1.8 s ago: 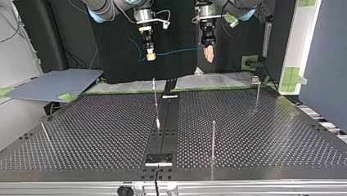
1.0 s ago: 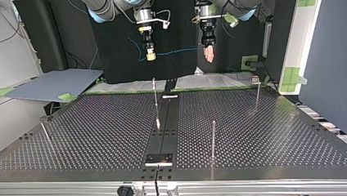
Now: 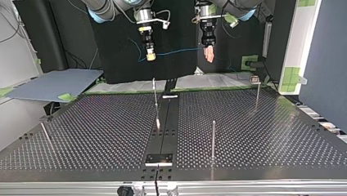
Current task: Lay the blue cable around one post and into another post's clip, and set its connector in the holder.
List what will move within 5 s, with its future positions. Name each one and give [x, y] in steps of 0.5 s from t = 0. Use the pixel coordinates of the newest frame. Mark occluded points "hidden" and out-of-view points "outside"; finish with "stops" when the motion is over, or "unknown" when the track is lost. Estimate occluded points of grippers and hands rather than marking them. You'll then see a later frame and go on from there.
blue cable: [181, 50] [181, 49] [180, 48] [180, 46] [180, 51] [178, 66] [176, 84] [176, 96] [188, 110] [198, 121] [198, 126]
robot's left gripper: [209, 53] [209, 53] [205, 47] [203, 44] [201, 48] [205, 64] [203, 82] [217, 98] [253, 123] [267, 141] [262, 149]
robot's right gripper: [151, 57] [152, 54] [152, 54] [152, 54] [156, 58] [151, 74] [142, 91] [127, 105] [136, 113] [143, 121] [153, 123]

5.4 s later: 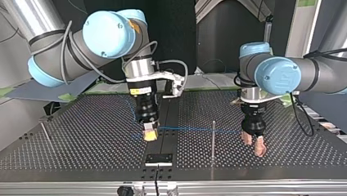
blue cable: [198, 129] [198, 131] [192, 136] [191, 138] [191, 135] [192, 132] [192, 128] [192, 126] [190, 116] [190, 107] [194, 105]
robot's left gripper: [253, 140] [247, 141] [238, 138] [233, 135] stops
robot's right gripper: [151, 130] [150, 132] [137, 135] [127, 126] [123, 116] [125, 98] [126, 81] [126, 64] [126, 44] [126, 38] [123, 57]

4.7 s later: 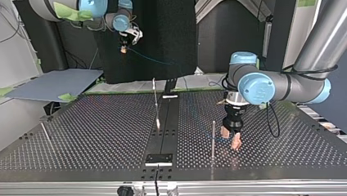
robot's left gripper: [231, 135] [231, 135] [231, 135] [231, 135] [229, 136] [226, 134] [235, 129] [234, 128] [236, 127] [231, 117] [238, 108]
robot's right gripper: [125, 48] [119, 62] [109, 73] [113, 72] stops

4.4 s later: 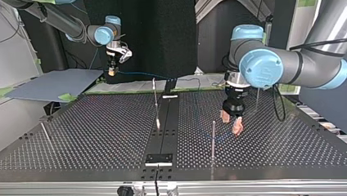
robot's left gripper: [231, 119] [238, 108] [241, 113] [244, 116] [242, 111] [241, 111] [241, 111] [235, 105] [218, 90] [198, 80] [188, 64]

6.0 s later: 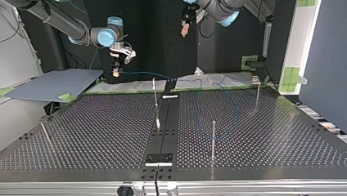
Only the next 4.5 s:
robot's left gripper: [186, 25] [178, 34] [179, 50] [179, 55] [176, 61] [168, 64] [166, 64] [166, 69] stops
robot's right gripper: [118, 72] [120, 72] [121, 73] [125, 73] [129, 73] [131, 72] [133, 73] [135, 72] [135, 72] [131, 74]

